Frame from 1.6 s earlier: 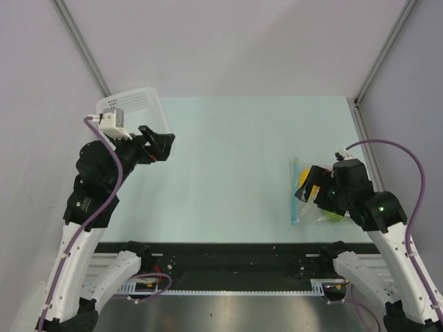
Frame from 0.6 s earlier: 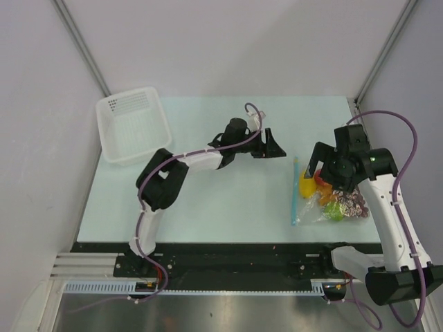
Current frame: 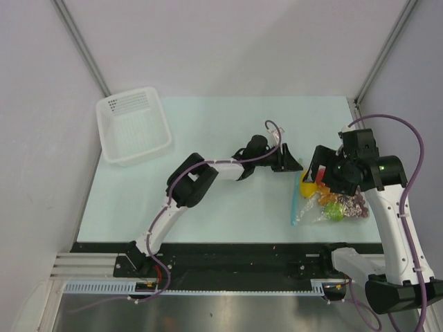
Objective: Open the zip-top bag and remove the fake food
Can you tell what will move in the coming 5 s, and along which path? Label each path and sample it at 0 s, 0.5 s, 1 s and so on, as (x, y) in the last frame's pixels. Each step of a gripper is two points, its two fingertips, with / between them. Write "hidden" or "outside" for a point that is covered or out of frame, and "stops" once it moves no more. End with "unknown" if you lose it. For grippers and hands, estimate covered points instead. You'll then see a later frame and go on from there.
clear zip-top bag with blue seal: (329, 193) (329, 193) (329, 193) (328, 188) (323, 175) (318, 170) (314, 167) (314, 168) (314, 169) stops
yellow fake mango: (307, 183) (307, 183) (307, 183) (311, 182) (315, 181) (315, 180) (316, 179) (315, 181) (315, 182) stops
red fake pomegranate: (323, 177) (324, 177) (324, 177) (328, 174) (325, 165) (318, 159) (312, 154) (312, 155) (312, 156) (312, 158) (312, 160)
robot's left gripper: (297, 169)/(302, 168) (296, 170)/(304, 168) (299, 173)/(301, 172) (302, 160)/(302, 160) (313, 149)/(313, 149) (325, 138)/(325, 138) (324, 142)/(324, 142) (325, 144)/(325, 144) (325, 146)/(325, 146) (324, 148)/(324, 148) (318, 142)/(327, 147)
robot's right gripper: (305, 180)/(330, 189) (308, 184)/(334, 193) (306, 182)/(332, 193) (320, 146)/(343, 163) (327, 123)/(348, 138) (329, 116)/(344, 125) (317, 120)/(326, 124) (322, 121)/(329, 123) (325, 127)/(328, 128) (327, 130)/(327, 130) (329, 131)/(329, 131)

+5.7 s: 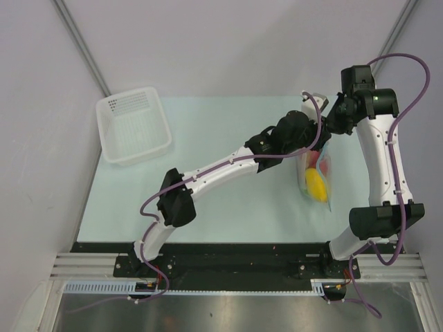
clear zip-top bag with blue seal: (315, 172) (315, 172) (316, 172) (316, 173) (316, 175) (315, 184) (313, 191) (309, 194) (307, 195) (310, 189) (313, 181)
yellow fake mango: (316, 185) (316, 184) (316, 184) (316, 185) (315, 187) (309, 199) (306, 208) (305, 206) (303, 202) (305, 195) (308, 188)
red fake pomegranate: (313, 160) (313, 159) (314, 159) (314, 162) (315, 165) (318, 170) (318, 175) hidden hidden (317, 179) (319, 173)
green round fake fruit: hidden hidden hidden hidden (307, 186) hidden hidden (296, 210) (296, 208) (296, 206) hidden
pinkish-red fake peach: (323, 167) (323, 167) (323, 167) (323, 167) (322, 170) (322, 184) (321, 194) (319, 194) (317, 192) (319, 188) (320, 184)
robot's left gripper: (325, 132)/(329, 134) (325, 131)/(331, 133) (327, 132)/(331, 134) (330, 135)/(330, 135) (330, 145)/(330, 145) (323, 166)/(323, 166) (311, 200)/(311, 200) (316, 174)/(316, 174) (314, 179)/(314, 179) (308, 197)/(308, 197) (304, 205)/(304, 205)
robot's right gripper: (329, 130)/(329, 130) (329, 129)/(329, 129) (330, 129)/(330, 129) (331, 130)/(331, 130) (335, 133)/(335, 133) (341, 126)/(341, 126) (344, 118)/(344, 118) (323, 153)/(343, 165) (317, 163)/(321, 165) (326, 149)/(326, 149) (316, 141)/(334, 149)

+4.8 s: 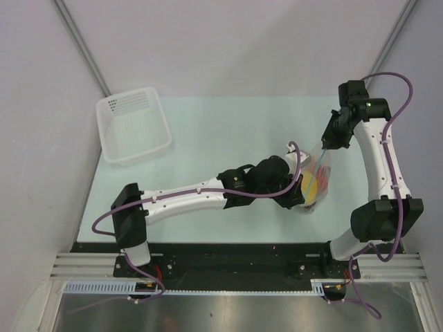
clear zip-top bag with blue seal: (314, 181) (313, 181) (313, 180) (312, 180) (313, 180) (318, 180) (309, 181) (301, 182) (297, 185) (294, 190) (294, 192)
yellow fake mango: (308, 187) (309, 189) (309, 190) (309, 190) (309, 190) (309, 186) (298, 187) (292, 191) (288, 194) (281, 201) (280, 203)
red fake pomegranate: (319, 173) (319, 174) (319, 173) (319, 173) (319, 173) (324, 176) (318, 178) (300, 176) (299, 177) (298, 184) (298, 185)
green round fake fruit: hidden hidden hidden hidden hidden (306, 200) (301, 201) (299, 202) (297, 203) (294, 205) (294, 207)
orange fake food piece: hidden hidden hidden hidden hidden (316, 169) (303, 172) (290, 177) hidden (284, 178) (283, 180)
pinkish-red fake peach: (320, 183) (320, 185) (320, 184) (319, 184) (320, 184) (325, 191) (317, 189) (308, 185) (305, 186) (302, 190) (301, 190)
robot's left gripper: (304, 201)/(304, 201) (306, 205)/(306, 205) (306, 203)/(306, 203) (306, 203)/(306, 203) (306, 203)/(306, 203) (300, 192)/(308, 196) (290, 161)/(294, 162) (294, 166)/(296, 167) (287, 180)/(292, 181) (270, 191)/(289, 197) (270, 195)/(287, 200)
robot's right gripper: (326, 148)/(326, 148) (318, 143)/(340, 153) (321, 163)/(331, 168) (315, 163)/(325, 167) (320, 170)/(323, 172) (340, 175)/(340, 175) (313, 164)/(313, 164) (297, 160)/(297, 160) (293, 163)/(293, 163) (294, 171)/(294, 171) (292, 176)/(292, 176)

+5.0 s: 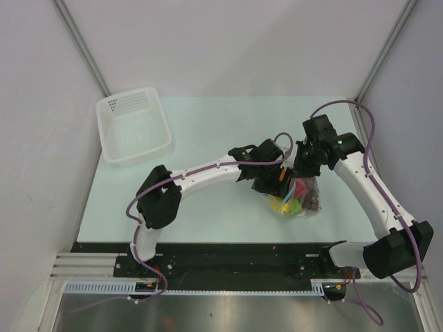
clear zip-top bag with blue seal: (294, 192) (295, 193) (297, 193) (303, 194) (306, 195) (307, 195) (308, 196) (309, 195) (310, 192) stops
yellow fake mango: (280, 203) (284, 203) (286, 203) (287, 203) (288, 202) (287, 203) (288, 201) (286, 191) (267, 181) (190, 126) (150, 123)
red fake pomegranate: (298, 185) (298, 187) (299, 187) (305, 188) stops
green round fake fruit: (293, 207) (298, 207) (300, 207) (303, 207) (305, 208) stops
purple fake grapes: (311, 198) (316, 196) (318, 196) (323, 197) (326, 197) stops
orange fake food piece: (283, 180) (288, 186) (290, 188) (293, 189) (296, 190) (298, 193) (298, 193) (298, 188) stops
pinkish-red fake peach: (301, 190) (302, 190) (303, 190) (309, 191) (311, 191) stops
robot's left gripper: (270, 195)/(287, 200) (282, 195)/(282, 195) (271, 194)/(289, 200) (276, 202)/(287, 205) (281, 190)/(288, 193) (274, 197)/(291, 201) (283, 198)/(295, 200) (280, 186)/(292, 191) (261, 175)/(272, 180) (179, 123)/(191, 120) (146, 125)/(156, 119)
robot's right gripper: (292, 176)/(292, 176) (291, 176)/(291, 176) (294, 178)/(294, 178) (293, 186)/(293, 186) (293, 183)/(293, 183) (293, 185)/(293, 185) (290, 185)/(290, 185) (294, 185)/(294, 185) (303, 184)/(303, 184) (300, 184)/(300, 184) (297, 180)/(297, 180)

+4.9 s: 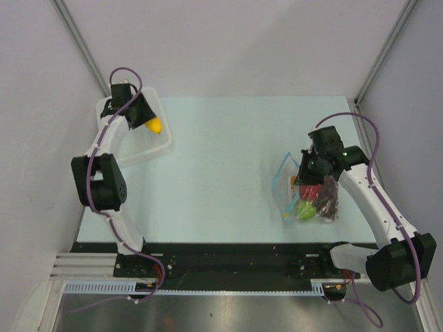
clear zip-top bag with blue seal: (307, 191) (307, 190) (307, 190) (305, 190) (299, 193) (297, 195) (298, 195) (299, 195) stops
yellow fake mango: (150, 121) (148, 130) (146, 139) (145, 142) stops
red fake pomegranate: (308, 190) (308, 190) (307, 189) (307, 189) (301, 190) (299, 191) (301, 191) (303, 192) (305, 193) (304, 192) (295, 184)
green round fake fruit: (306, 210) (306, 210) (305, 209) (305, 209) (301, 210) (299, 211) stops
purple fake grapes: (328, 200) (328, 199) (328, 199) (327, 199) (321, 200) (317, 201) stops
orange fake food piece: (296, 186) (296, 186) (296, 186) (294, 187) (288, 189) (284, 191) (285, 195) stops
robot's left gripper: (145, 122)/(155, 116) (148, 136)/(158, 130) (140, 136)/(158, 127) (224, 151)/(227, 151) (282, 175)/(283, 175) (285, 181)/(294, 181) (283, 190)/(299, 191) (292, 197)/(308, 198) (296, 191)/(309, 191) (295, 191)/(306, 192) (285, 191)/(296, 195)
robot's right gripper: (296, 183)/(296, 183) (296, 179)/(296, 179) (295, 179)/(295, 179) (294, 179)/(294, 179) (287, 180)/(287, 180) (284, 179)/(284, 179) (289, 179)/(289, 179) (289, 178)/(289, 178) (289, 178)/(289, 178) (291, 178)/(291, 178) (299, 179)/(299, 179)

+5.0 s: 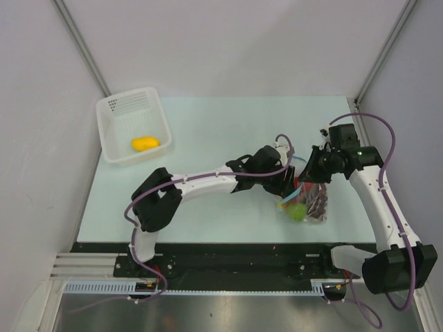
red fake pomegranate: (295, 184) (261, 161) (190, 127) (163, 124) (151, 127) (146, 127) (134, 127) stops
orange fake food piece: (285, 196) (284, 191) (284, 190) (285, 189) (285, 188) (285, 187) (285, 189) (284, 190) (286, 196) (289, 204) (289, 207)
robot's left gripper: (285, 191)/(296, 195) (262, 169)/(273, 172) (185, 126)/(195, 122) (145, 126)/(154, 118) (145, 133)/(155, 123) (143, 138)/(157, 125) (214, 155)/(222, 153) (278, 171)/(279, 171) (294, 193)/(296, 193) (286, 205)/(299, 206) (291, 209)/(302, 211)

